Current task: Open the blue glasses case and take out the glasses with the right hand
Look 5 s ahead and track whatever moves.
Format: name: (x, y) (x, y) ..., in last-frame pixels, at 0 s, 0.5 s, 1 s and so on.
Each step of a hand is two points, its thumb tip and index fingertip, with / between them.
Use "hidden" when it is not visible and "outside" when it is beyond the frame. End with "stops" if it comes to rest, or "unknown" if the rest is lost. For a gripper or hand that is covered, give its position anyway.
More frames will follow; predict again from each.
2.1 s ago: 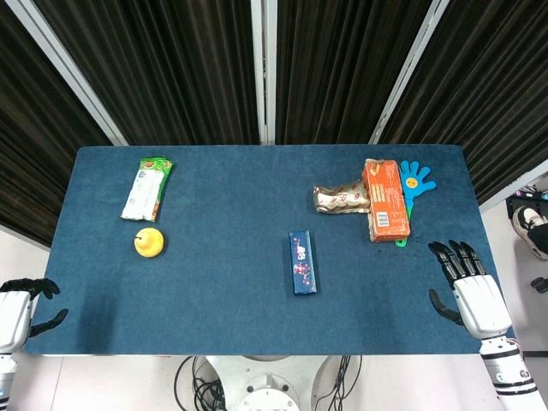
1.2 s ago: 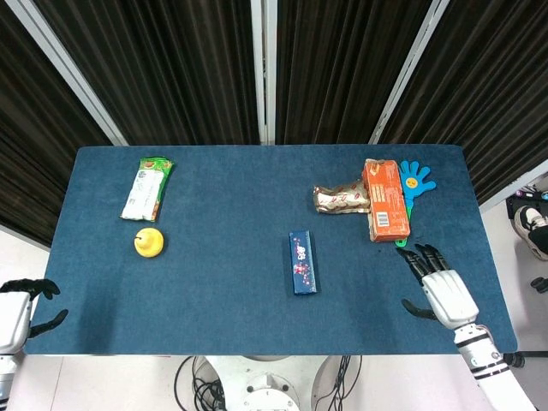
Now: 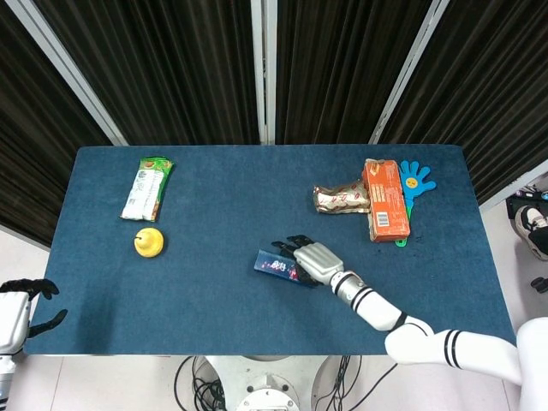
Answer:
blue glasses case: (287, 268) (280, 278) (280, 278) (280, 278) (280, 278) (279, 276) (273, 268) (271, 265) (276, 254) (290, 236) (300, 232)
right robot hand: (300, 278)/(272, 244) (295, 291)/(266, 254) (295, 289)/(268, 255) (291, 286)/(267, 258) (289, 280)/(268, 259) (285, 271)/(266, 257) (278, 266)/(256, 243) (284, 294)/(250, 253) (267, 284)/(236, 242) (264, 250)/(244, 210) (286, 248)/(268, 214)

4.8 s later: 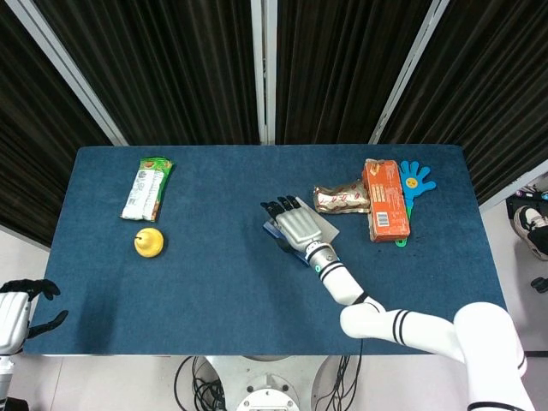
blue glasses case: (300, 232) (300, 232) (298, 247) (273, 260) (273, 260) (272, 260) (273, 260) (275, 259) (279, 251) (280, 245) (280, 242)
thin-framed glasses: hidden hidden (285, 248) (263, 248) (262, 250) (261, 251) (262, 251) (265, 250) (271, 240) (284, 257) (289, 264)
right robot hand: (277, 240)/(261, 204) (299, 260)/(279, 229) (297, 283)/(274, 254) (255, 271)/(234, 245) (271, 256)/(251, 233) (269, 250)/(254, 233) (265, 245)/(254, 235) (266, 243)/(257, 235) (273, 235)/(265, 224) (276, 230)/(267, 219) (281, 238)/(270, 222)

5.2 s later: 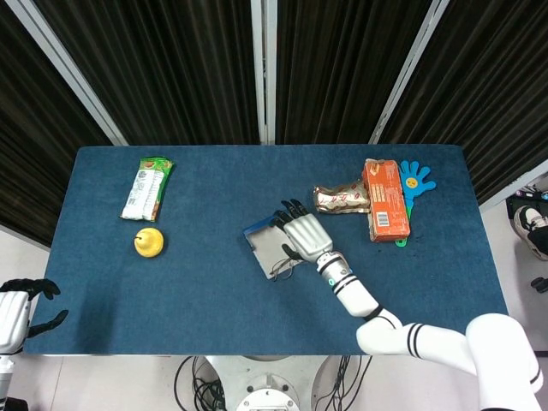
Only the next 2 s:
thin-framed glasses: (289, 264) (289, 264) (289, 265) (264, 288) (251, 302)
right robot hand: (283, 245)/(271, 224) (296, 263)/(289, 255) (293, 261)/(288, 256) (260, 279)/(254, 271) (283, 278)/(265, 252)

